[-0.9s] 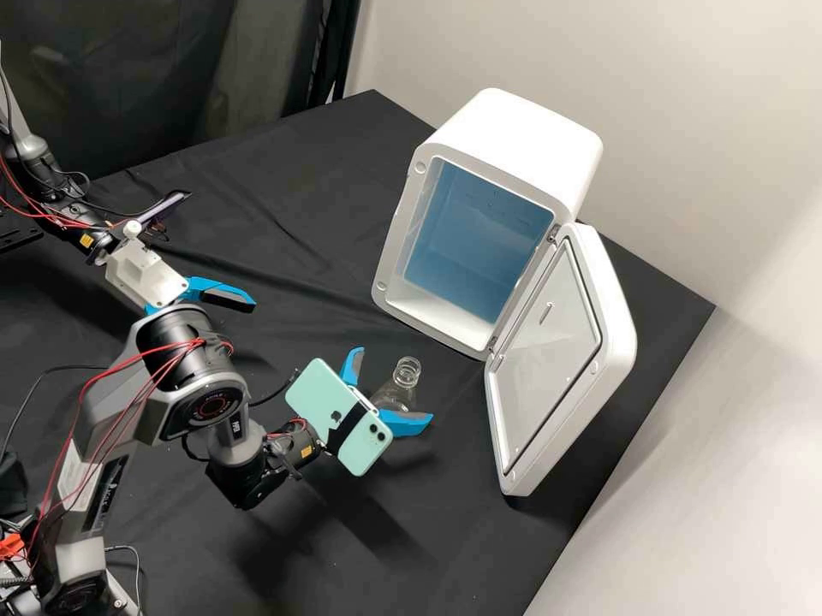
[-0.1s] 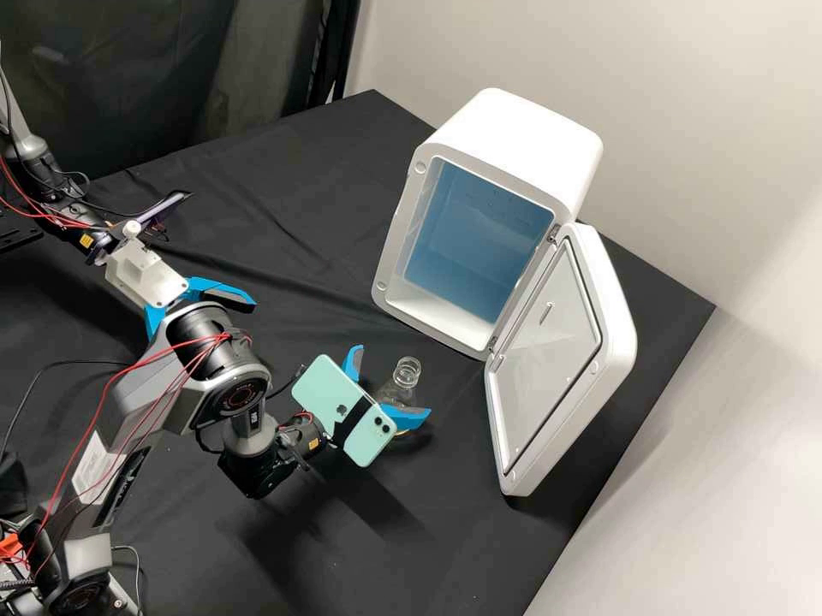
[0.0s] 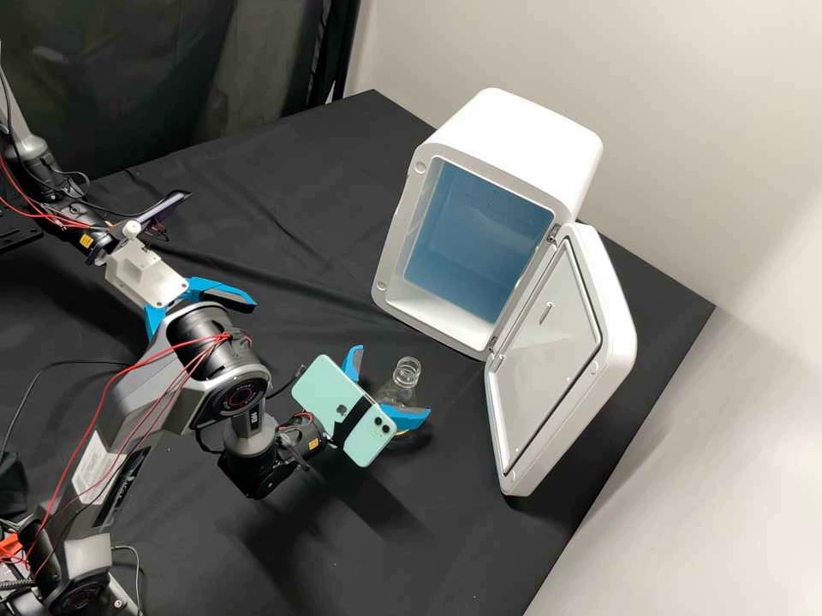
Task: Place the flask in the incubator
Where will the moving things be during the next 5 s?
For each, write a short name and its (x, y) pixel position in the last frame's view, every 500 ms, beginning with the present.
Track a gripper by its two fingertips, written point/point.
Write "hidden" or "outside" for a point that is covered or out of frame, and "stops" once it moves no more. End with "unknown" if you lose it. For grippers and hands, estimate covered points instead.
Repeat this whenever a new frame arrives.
clear glass conical flask: (396, 394) (396, 394) (396, 394) (396, 394) (396, 394) (396, 394) (396, 394) (397, 394) (401, 390) (412, 377) (414, 373)
left gripper: (256, 305)/(159, 355) (256, 305)/(159, 355) (256, 305)/(159, 355) (257, 303)/(162, 354) (256, 305)/(161, 357) (257, 305)/(162, 357) (257, 304)/(162, 356) (257, 303)/(162, 355) (257, 303)/(162, 355) (263, 277)/(170, 331) (264, 272)/(171, 325)
right gripper: (362, 345)/(430, 409) (365, 349)/(431, 414) (367, 355)/(433, 422) (375, 358)/(441, 425) (378, 357)/(443, 425) (385, 361)/(438, 418) (391, 365)/(434, 411) (394, 368)/(432, 407) (398, 364)/(435, 402) (410, 351)/(447, 388) (412, 346)/(449, 383)

